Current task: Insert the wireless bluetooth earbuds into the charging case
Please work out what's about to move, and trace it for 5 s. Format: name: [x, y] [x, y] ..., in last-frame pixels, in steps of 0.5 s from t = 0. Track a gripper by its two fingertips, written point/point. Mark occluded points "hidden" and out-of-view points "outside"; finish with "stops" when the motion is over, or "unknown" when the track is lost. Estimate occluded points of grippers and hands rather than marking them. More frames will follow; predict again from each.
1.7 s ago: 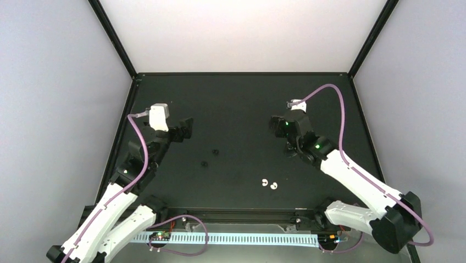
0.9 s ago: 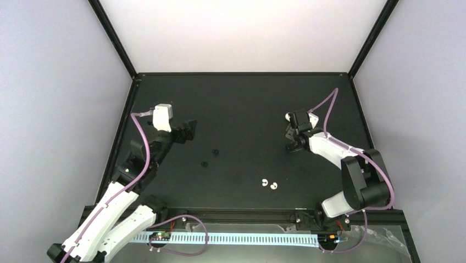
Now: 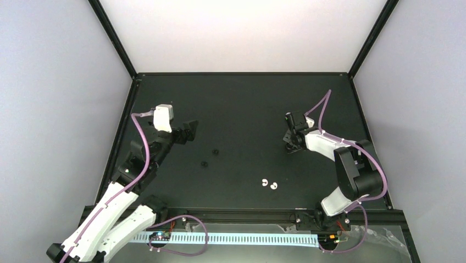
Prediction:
black charging case: [291, 148] [288, 149] [263, 149] [251, 150] stops
right gripper: [284, 139]/[289, 152] [282, 142]/[288, 154] [255, 140]/[260, 153] [243, 148]/[252, 160] [248, 148]/[251, 162] [252, 146]/[254, 161] [258, 140]/[258, 154] [255, 134]/[254, 151] [247, 140]/[253, 154] [243, 142]/[251, 154] [240, 145]/[249, 157]

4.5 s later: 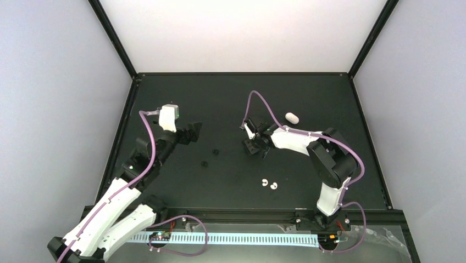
left gripper: [202, 123]/[197, 139] [202, 123]/[197, 139] [201, 123]/[197, 139] [201, 123]/[198, 140] [207, 128]/[221, 144] [219, 133]/[233, 149] [232, 138]/[244, 154] [243, 141]/[248, 154] [249, 143]/[250, 154] [252, 143]/[251, 152] [254, 141]/[251, 150]
right gripper: [243, 142]/[251, 154] [240, 145]/[248, 157] [242, 144]/[250, 156] [244, 142]/[251, 156] [247, 146]/[253, 156] [251, 144]/[257, 152] [256, 142]/[262, 148] [254, 143]/[260, 149] [252, 144]/[259, 150] [255, 143]/[263, 150] [260, 142]/[270, 149]

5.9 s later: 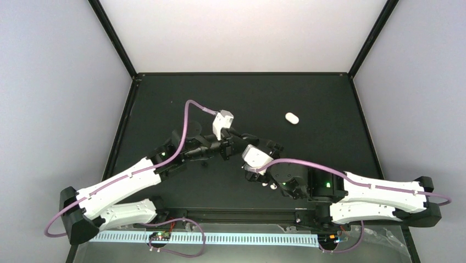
black charging case: [250, 140] [235, 148] [227, 155] [237, 155] [244, 155] [244, 153] [244, 152] [244, 150] stops
left gripper: [257, 138]/[252, 146] [242, 146]/[238, 155] [232, 153]/[229, 163] [240, 153]/[238, 163] [245, 153]/[244, 163] [245, 151]/[245, 162] [244, 150]/[246, 161] stops
right gripper: [269, 141]/[281, 148] [268, 135]/[269, 151] [267, 130]/[259, 154] [259, 140]/[255, 160] [251, 149]/[250, 166] [249, 150]/[247, 164] [249, 150]/[247, 162] [251, 150]/[248, 159] [252, 148]/[250, 158] [254, 147]/[251, 157] [255, 145]/[251, 159]

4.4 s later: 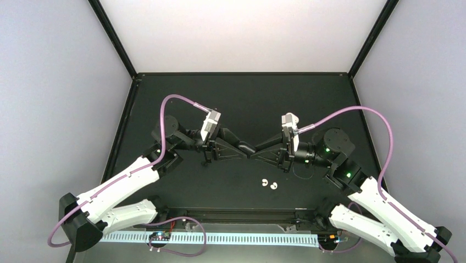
black charging case: [247, 149] [247, 150] [246, 153] [243, 152] [241, 149] [239, 149] [241, 149] [241, 150] [238, 151] [237, 154] [237, 157]
left gripper: [245, 145]/[248, 156] [246, 147]/[248, 158] [246, 149]/[247, 160] [243, 149]/[244, 158] [241, 147]/[243, 156] [241, 147]/[243, 157] [241, 147]/[242, 157] [240, 149]/[242, 158] [239, 149]/[240, 159] [238, 151]/[239, 161] [238, 154]/[239, 164]
right gripper: [253, 147]/[250, 157] [255, 145]/[251, 159] [258, 141]/[253, 160] [255, 136]/[250, 158] [248, 134]/[244, 157] [249, 132]/[243, 154] [252, 128]/[245, 148] [254, 126]/[245, 145] [254, 130]/[247, 150] [250, 138]/[246, 157] [243, 150]/[242, 165]

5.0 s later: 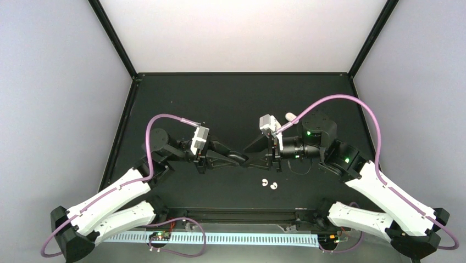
black charging case: [237, 157] [237, 156] [237, 154] [237, 153] [239, 153] [238, 151] [237, 148] [237, 147] [232, 142] [219, 136] [207, 137]
left gripper: [238, 154]/[239, 164] [238, 153]/[240, 163] [239, 151]/[240, 162] [239, 150]/[241, 161] [239, 150]/[241, 161] [239, 149]/[241, 160] [239, 148]/[241, 158] [238, 147]/[241, 156] [232, 143]/[235, 153] [221, 137]/[225, 146] [209, 139]/[213, 147]
right gripper: [243, 150]/[242, 165] [242, 152]/[242, 163] [244, 153]/[242, 162] [244, 152]/[242, 161] [245, 147]/[243, 162] [244, 141]/[242, 159] [244, 135]/[241, 153] [248, 132]/[242, 147] [257, 127]/[249, 144] [258, 128]/[250, 146] [240, 135]/[234, 150]

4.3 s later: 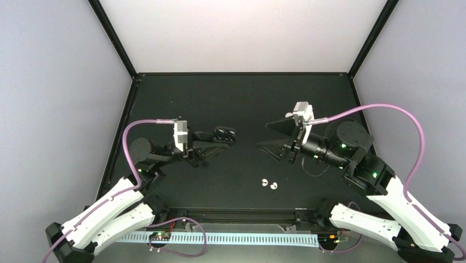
black charging case: [224, 135] [212, 137] [199, 138] [191, 141] [191, 144] [191, 146] [191, 146] [191, 146] [191, 146] [194, 146] [212, 142]
black earbud: [216, 152] [216, 152] [216, 152] [216, 152] [216, 152] [216, 152] [216, 152] [216, 152] [218, 151] [228, 146] [273, 124]
left gripper: [226, 137]/[229, 146] [214, 139]/[218, 147] [202, 140]/[207, 148] [194, 143]/[199, 149] [194, 146]/[199, 152] [194, 147]/[199, 154] [194, 147]/[199, 154] [195, 147]/[200, 154] [195, 147]/[200, 154] [198, 147]/[202, 154] [214, 145]/[217, 152]
right gripper: [265, 125]/[256, 145] [247, 132]/[241, 148] [229, 139]/[225, 152] [217, 143]/[216, 154] [216, 141]/[216, 153] [215, 141]/[216, 153] [213, 144]/[216, 154] [213, 148]/[216, 154] [216, 148]/[219, 153] [227, 143]/[229, 148] [273, 121]/[274, 126]

